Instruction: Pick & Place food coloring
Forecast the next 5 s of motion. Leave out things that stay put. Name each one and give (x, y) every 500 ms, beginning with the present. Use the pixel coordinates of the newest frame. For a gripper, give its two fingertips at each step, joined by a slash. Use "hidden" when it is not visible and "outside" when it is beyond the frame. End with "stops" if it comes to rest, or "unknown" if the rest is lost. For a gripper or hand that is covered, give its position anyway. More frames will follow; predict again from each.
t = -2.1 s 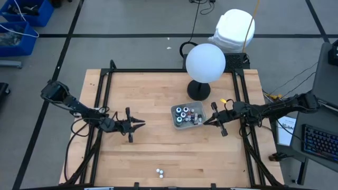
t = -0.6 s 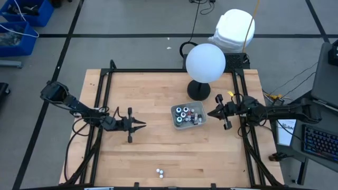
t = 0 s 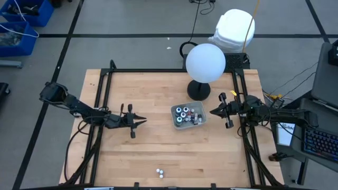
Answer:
robot's left gripper: (147, 119)/(148, 121) (153, 131)/(153, 132) (160, 157)/(159, 159) (159, 166)/(157, 175) (161, 167)/(158, 176) (161, 169)/(159, 175) (159, 170)/(159, 172) (164, 166)/(163, 168) (185, 139)/(184, 141) (202, 117)/(202, 119) (202, 107)/(202, 109)

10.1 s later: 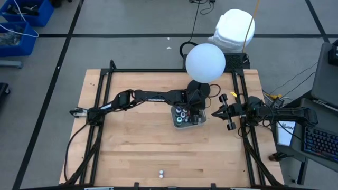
robot's left gripper: (199, 108)/(199, 111) (199, 109)/(199, 112) (199, 109)/(198, 112) (199, 109)/(199, 113) (200, 109)/(199, 115) (202, 118)/(200, 125) (173, 131)/(173, 131) (167, 137)/(167, 137) (156, 139)/(156, 140) (151, 132)/(151, 133) (151, 131)/(151, 132)
robot's right gripper: (211, 115)/(211, 115) (211, 115)/(211, 115) (211, 115)/(211, 114) (211, 115)/(211, 115) (211, 115)/(211, 115) (211, 115)/(211, 115) (211, 115)/(211, 115) (211, 115)/(211, 115) (211, 115)/(211, 115) (209, 116)/(209, 116) (202, 121)/(202, 121)

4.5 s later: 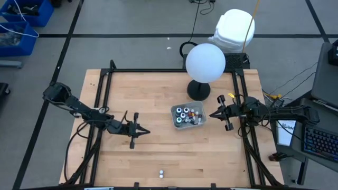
robot's right gripper: (209, 116)/(209, 116) (202, 121)/(202, 121) (174, 150)/(174, 150) (166, 168)/(163, 165) (162, 174)/(156, 169) (163, 175)/(158, 170) (163, 175)/(158, 170) stops

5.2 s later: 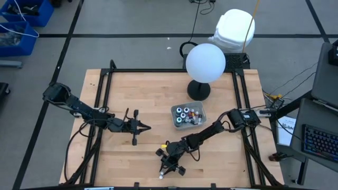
white-capped food coloring bottle: (162, 173) (163, 174) (163, 175) (168, 163) (182, 133) (193, 109) (192, 112) (191, 115) stops
robot's right gripper: (163, 175)/(160, 172) (163, 176)/(160, 173) (163, 176)/(162, 175) (163, 165)/(162, 163) (176, 135)/(176, 133) (193, 108)/(194, 107) (192, 111)/(193, 109) (191, 113)/(191, 112) (190, 116)/(190, 114) (190, 116)/(190, 115) (195, 109)/(196, 107)

